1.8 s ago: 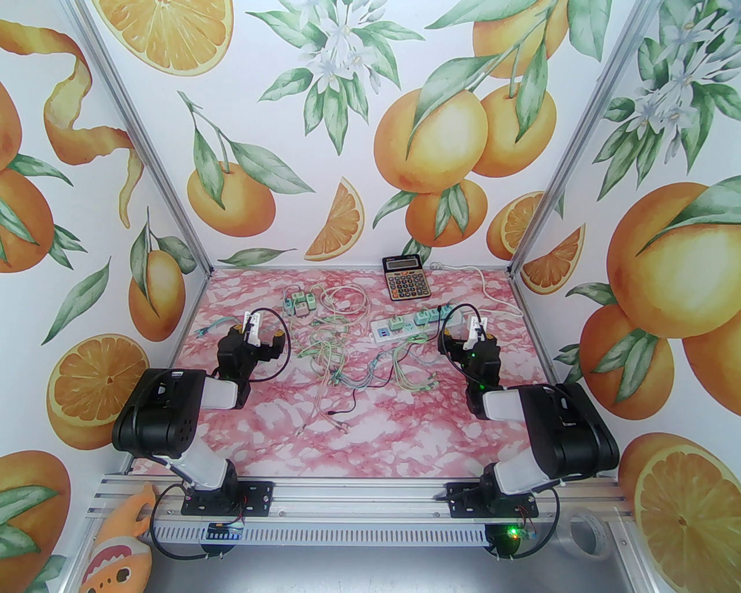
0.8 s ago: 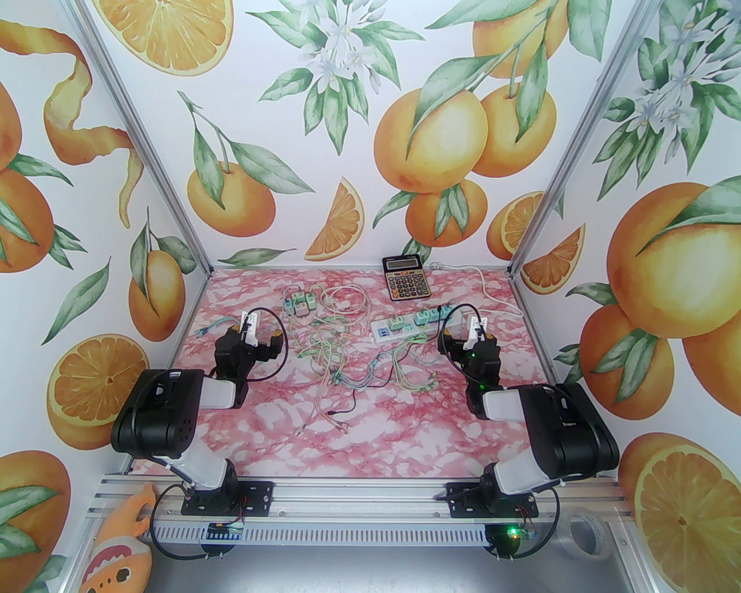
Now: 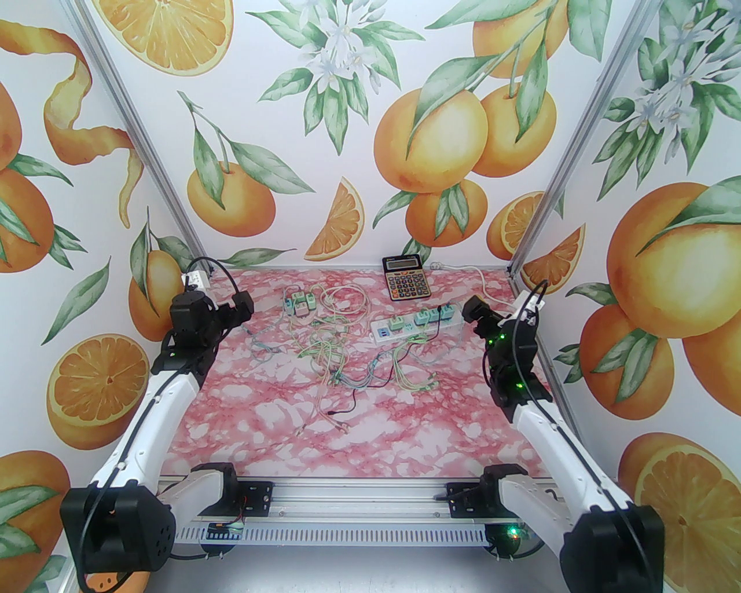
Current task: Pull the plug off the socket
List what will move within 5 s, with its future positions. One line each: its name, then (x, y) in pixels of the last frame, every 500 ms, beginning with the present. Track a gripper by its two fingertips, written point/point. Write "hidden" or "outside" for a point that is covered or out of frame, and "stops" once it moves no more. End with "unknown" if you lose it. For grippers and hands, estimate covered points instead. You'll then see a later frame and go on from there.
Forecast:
white power strip: (417, 324) (417, 324) (417, 324) (417, 324) (416, 324) (397, 346) (382, 364) (379, 368) stops
light green charger plug: (396, 323) (396, 323) (396, 323) (396, 323) (395, 324) (374, 345) (358, 363) (353, 369) stops
teal plug with green cable: (421, 317) (421, 317) (421, 317) (421, 317) (420, 318) (402, 339) (387, 356) (382, 361) stops
teal plug with black cable: (433, 315) (433, 315) (433, 315) (433, 315) (432, 316) (415, 336) (401, 353) (396, 358) stops
teal plug with pale cable: (446, 312) (446, 312) (446, 312) (446, 312) (444, 313) (428, 333) (414, 350) (411, 354) (411, 354) (409, 354) (405, 348)
left gripper: (213, 303)/(244, 302) (266, 308)/(286, 313) (319, 313)/(328, 323) (361, 317)/(361, 331) (361, 317)/(361, 332) (361, 320)/(359, 336) (357, 343)/(353, 359) (351, 374)/(344, 390) (355, 367)/(345, 383) (363, 349)/(354, 364) (365, 346)/(356, 360)
right gripper: (470, 308)/(501, 313) (464, 301)/(489, 308) (458, 293)/(476, 304) (454, 286)/(467, 300) (451, 296)/(466, 311) (431, 321)/(449, 336) (415, 326)/(432, 340) (407, 316)/(424, 329) (406, 322)/(424, 334) (405, 359)/(414, 375) (406, 359)/(411, 375)

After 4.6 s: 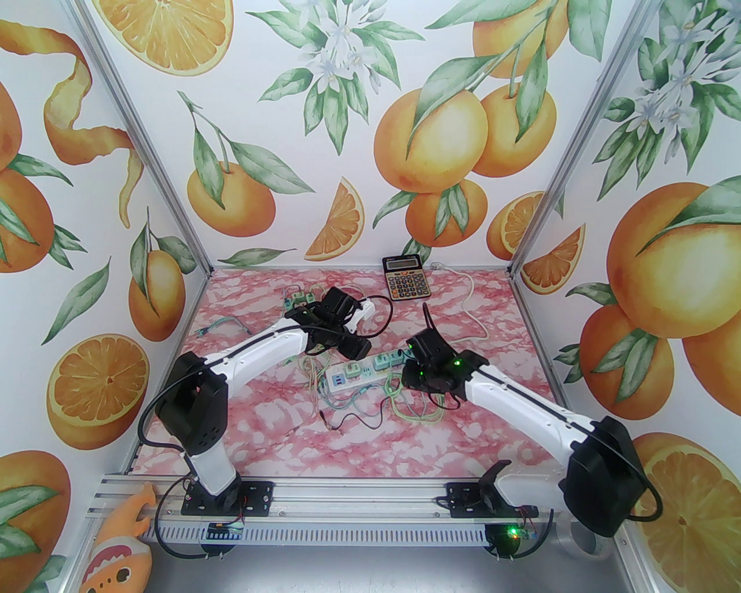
teal plug with black cable: (395, 358) (392, 352) (389, 346) (386, 341) stops
teal plug with pale cable: (409, 354) (404, 346) (399, 338) (394, 331) (394, 331) (395, 332) (396, 332) (396, 332) (396, 332) (396, 332) hidden
left gripper: (365, 345)/(355, 359) (365, 346)/(356, 360) (366, 348)/(356, 362) (366, 350)/(355, 364) (368, 355)/(356, 368) (369, 367)/(355, 375) (366, 370)/(352, 376) (364, 369)/(351, 375) (364, 369)/(351, 374) (363, 367)/(350, 372) (360, 362)/(348, 368)
right gripper: (405, 368)/(411, 386) (407, 356)/(410, 373) (407, 342)/(409, 358) (407, 326)/(408, 340) (407, 337)/(406, 351) (401, 353)/(400, 367) (393, 355)/(393, 369) (382, 358)/(386, 370) (377, 360)/(383, 371) stops

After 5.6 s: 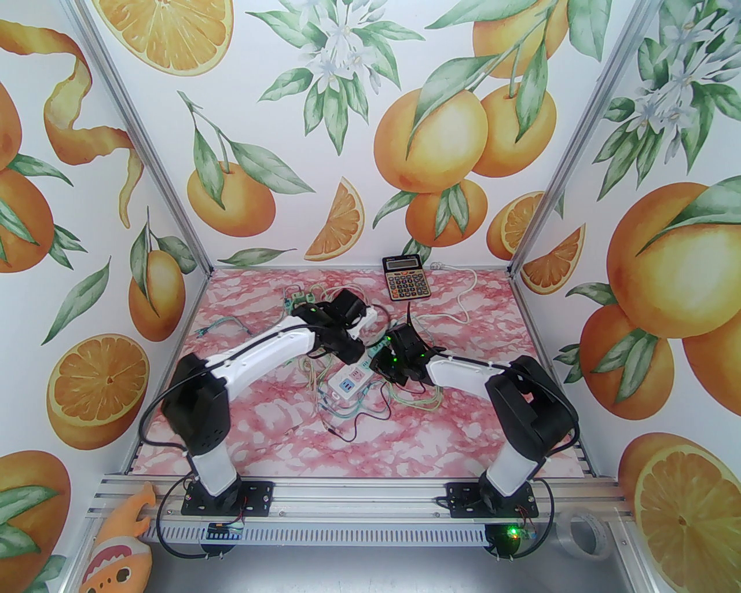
light green charger plug: (351, 359) (296, 357) (241, 356) (235, 375) (235, 382) (236, 385) (236, 386) hidden hidden hidden hidden
left gripper: (358, 356)/(346, 363) (302, 353)/(291, 360) (247, 350)/(236, 358) (240, 369)/(229, 378) (239, 367)/(227, 378) (240, 360)/(225, 373) (286, 340)/(279, 354) (339, 349)/(333, 363) (346, 360)/(340, 373) (350, 368)/(344, 380) (356, 374)/(351, 387)
right gripper: (373, 360)/(380, 372) (372, 360)/(379, 372) (372, 360)/(379, 372) (372, 360)/(379, 372) (372, 361)/(379, 372) (373, 361)/(380, 373) (377, 343)/(383, 355) (393, 338)/(397, 352) (376, 350)/(383, 362) (373, 351)/(384, 360) (376, 349)/(391, 354)

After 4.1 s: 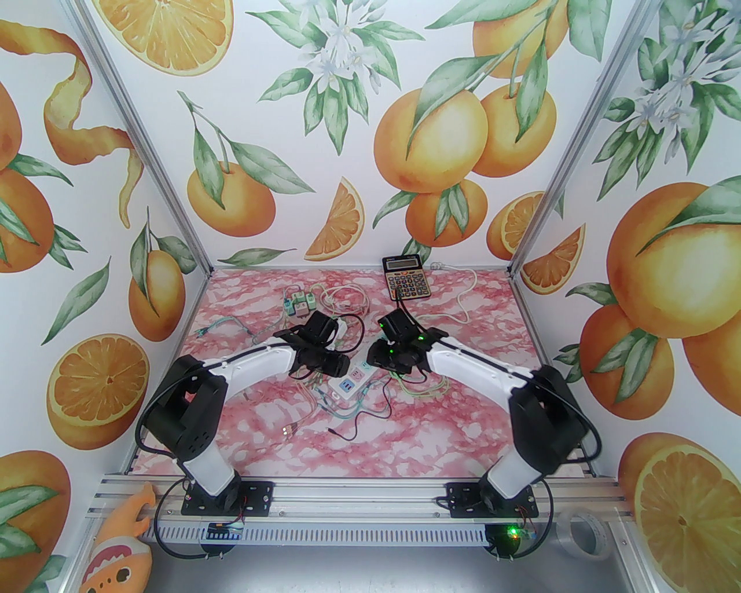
white power strip: (368, 360) (372, 360) (375, 360) (376, 359) (381, 358) (387, 357) stops
left gripper: (345, 363)/(339, 375) (351, 369)/(346, 382) (358, 375)/(352, 388) (359, 373)/(353, 386) (359, 353)/(355, 367) (370, 355)/(368, 368) (373, 349)/(371, 361) (374, 346)/(372, 358) stops
right gripper: (370, 353)/(379, 365) (373, 351)/(386, 359) (376, 349)/(392, 353) (375, 346)/(393, 351) (377, 344)/(394, 346) (381, 344)/(397, 345) (381, 344)/(397, 345) (381, 344)/(397, 345) (381, 344)/(397, 345) (380, 343)/(396, 345) (385, 338)/(400, 341)

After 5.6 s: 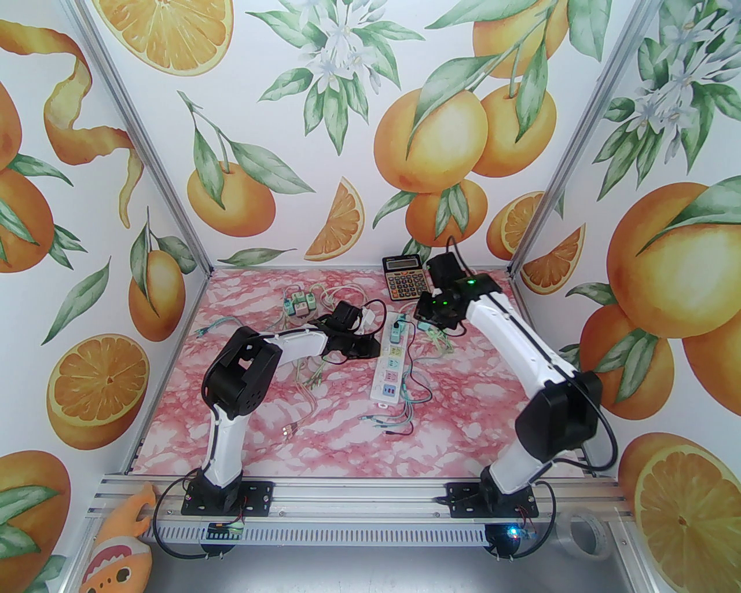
white power strip: (391, 357) (391, 357) (391, 357) (391, 357) (391, 357) (391, 357) (391, 357) (391, 357) (390, 356) (386, 354) (375, 365)
teal plug with green cable: (424, 325) (455, 278) (497, 302) (501, 347) (493, 366) (485, 390) stops
left gripper: (379, 345)/(376, 357) (379, 345)/(376, 357) (378, 346)/(376, 358) (377, 348)/(374, 361) (378, 345)/(375, 357) (379, 343)/(376, 356) (379, 337)/(375, 350) (397, 331)/(390, 344) (404, 332)/(393, 344) (403, 335)/(391, 345) (393, 343)/(381, 352)
right gripper: (418, 319)/(431, 324) (451, 272)/(462, 280) (492, 296)/(504, 304) (495, 340)/(507, 349) (487, 356)/(501, 366) (477, 367)/(498, 384) (460, 343)/(479, 357) (435, 340)/(451, 354) (424, 340)/(439, 354) (413, 341)/(430, 354) (413, 332)/(426, 346)

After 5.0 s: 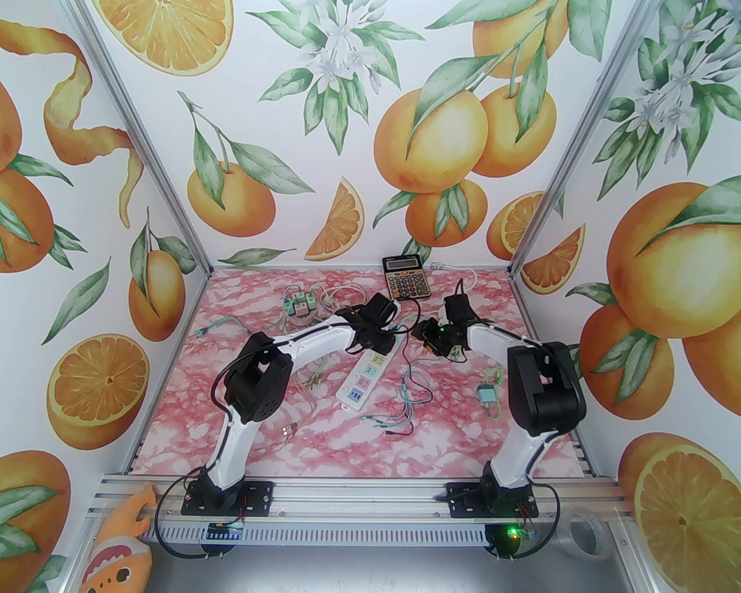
left gripper: (393, 343)/(381, 352) (391, 343)/(380, 352) (393, 347)/(380, 356) (390, 344)/(378, 352) (389, 347)/(377, 356) (391, 360)/(378, 368) (406, 378)/(393, 386) (424, 396)/(409, 404) (441, 413)/(426, 423) (417, 377)/(404, 386) (393, 340)/(381, 350)
right gripper: (413, 332)/(426, 346) (400, 330)/(412, 344) (400, 329)/(411, 343) (400, 330)/(411, 343) (405, 327)/(416, 340) (414, 322)/(425, 334) (435, 328)/(448, 343) (457, 337)/(472, 353) (479, 346)/(495, 364) (447, 345)/(463, 361) (414, 343)/(430, 358)

